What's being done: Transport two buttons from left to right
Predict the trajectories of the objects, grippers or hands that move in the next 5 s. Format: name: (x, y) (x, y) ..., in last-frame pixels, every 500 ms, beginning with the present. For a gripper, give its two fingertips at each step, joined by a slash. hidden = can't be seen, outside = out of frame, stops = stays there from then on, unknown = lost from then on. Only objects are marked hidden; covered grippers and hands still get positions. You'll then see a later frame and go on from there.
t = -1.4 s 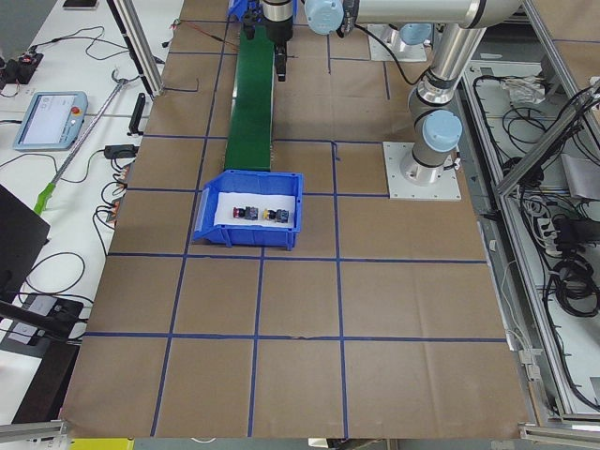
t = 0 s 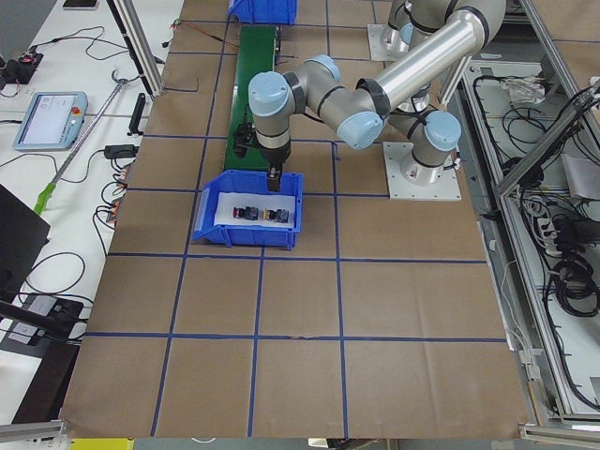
yellow push button: (276, 216) (276, 216) (276, 216) (275, 215) (273, 211) (272, 208) (269, 200) (261, 165) (253, 137) (246, 139) (245, 141)
robot's left gripper: (277, 190)/(281, 163) (271, 211)/(275, 186) (275, 219)/(278, 196) (275, 225)/(278, 202) (276, 227)/(279, 206) (274, 221)/(275, 210) (268, 209)/(269, 197) (255, 169)/(255, 159) (256, 139)/(255, 130) (248, 145)/(247, 136) (247, 147)/(246, 139)

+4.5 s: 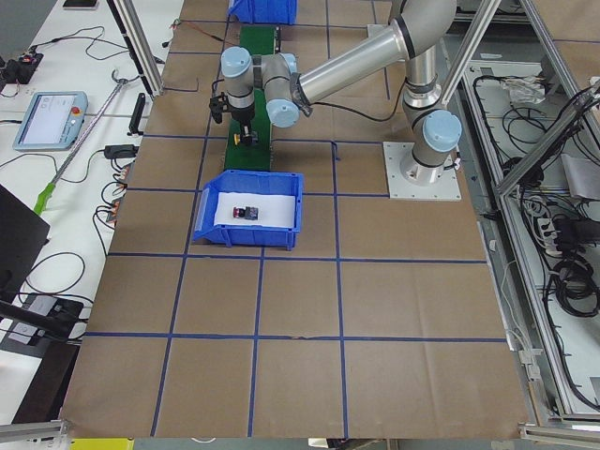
yellow push button: (247, 139) (245, 141) (245, 139) (246, 136) hidden hidden hidden hidden hidden (248, 107) (248, 103)
robot's left gripper: (249, 144)/(247, 136) (247, 147)/(246, 139) (243, 144)/(241, 126) (243, 130)/(243, 110) (243, 129)/(245, 108) (244, 168)/(249, 144) (243, 196)/(248, 171) (244, 219)/(247, 195) (249, 224)/(251, 200) stops

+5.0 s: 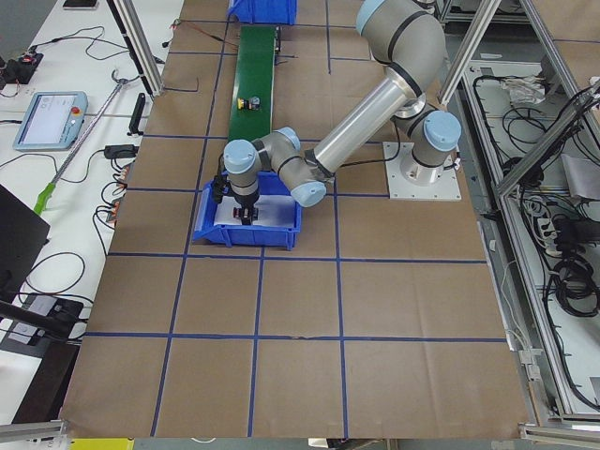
yellow push button: (248, 103) (249, 100) hidden hidden hidden hidden (250, 82) hidden hidden hidden hidden
red push button: (246, 213) (244, 211) (240, 200) (234, 183) (234, 159) (236, 135) (237, 126) (240, 137) (242, 139) stops
robot's left gripper: (249, 224)/(251, 202) (247, 216)/(248, 206) (238, 209)/(240, 199) (238, 191)/(240, 180) (237, 168)/(239, 157) (238, 134)/(239, 125) (243, 134)/(243, 125) (245, 149)/(246, 141) (248, 153)/(248, 144) (244, 151)/(246, 131) (254, 121)/(257, 101)

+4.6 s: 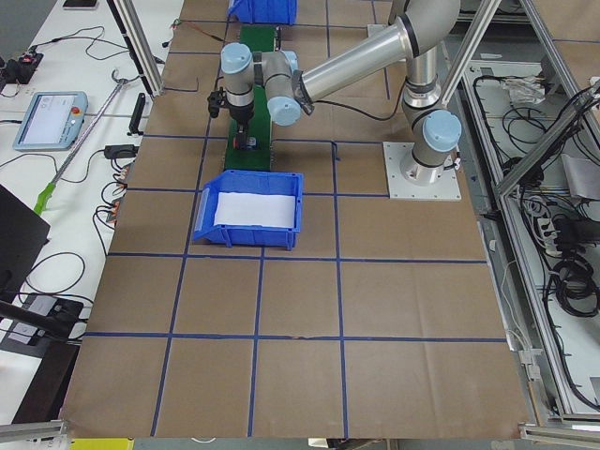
red push button: (245, 143) (245, 138) (246, 134) (247, 129) (247, 125) (247, 120) (247, 116) (248, 112) (248, 108) (249, 105) (249, 101)
robot's left gripper: (244, 147)/(246, 127) (258, 113)/(261, 93) (272, 97)/(275, 77) (277, 92)/(277, 72) (278, 86)/(278, 66) stops
robot's right gripper: outside (280, 0)/outside (252, 17)/(255, 5) (246, 34)/(249, 22) (249, 45)/(252, 34) (255, 55)/(257, 44) (257, 51)/(258, 45) (254, 21)/(255, 15) outside outside outside

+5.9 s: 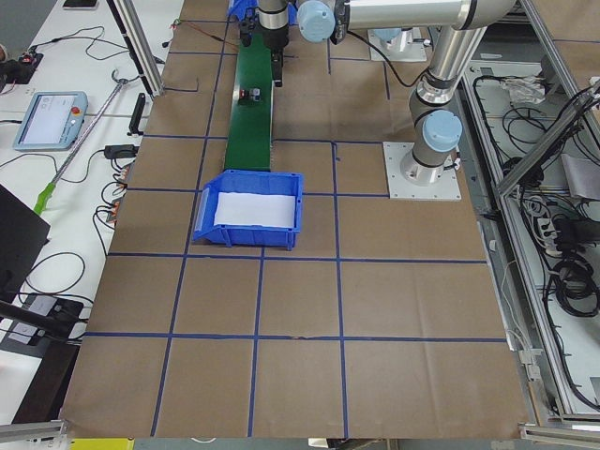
red push button: (249, 95) (250, 91) (250, 87) (250, 84) (251, 80) (251, 77) (251, 74) (251, 71) (252, 68) (252, 65) (253, 62)
robot's right gripper: (284, 7)/(284, 1) outside outside outside outside (271, 2)/outside (269, 8)/outside (268, 14)/(272, 1) (266, 15)/(271, 2) (265, 15)/(270, 3) (263, 18)/(267, 5)

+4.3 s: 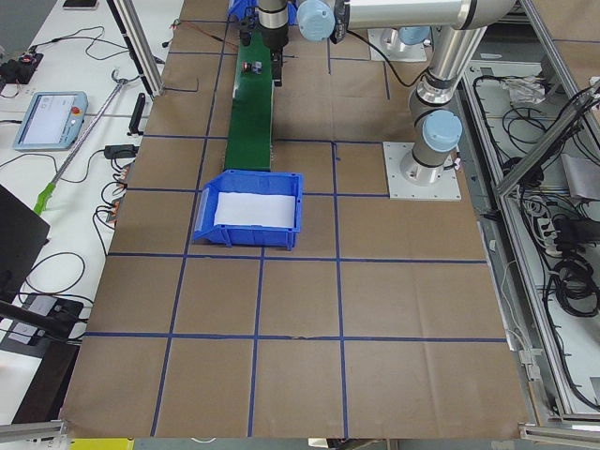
red push button: (252, 67) (253, 63) (253, 59) (253, 56) (253, 52) (253, 49) (253, 47) hidden hidden hidden hidden
robot's right gripper: (266, 15)/(270, 2) (264, 17)/(269, 4) (257, 24)/(261, 12) (251, 34)/(255, 22) (248, 41)/(253, 30) (250, 49)/(254, 38) (256, 52)/(259, 44) (254, 35)/(255, 30) outside outside outside

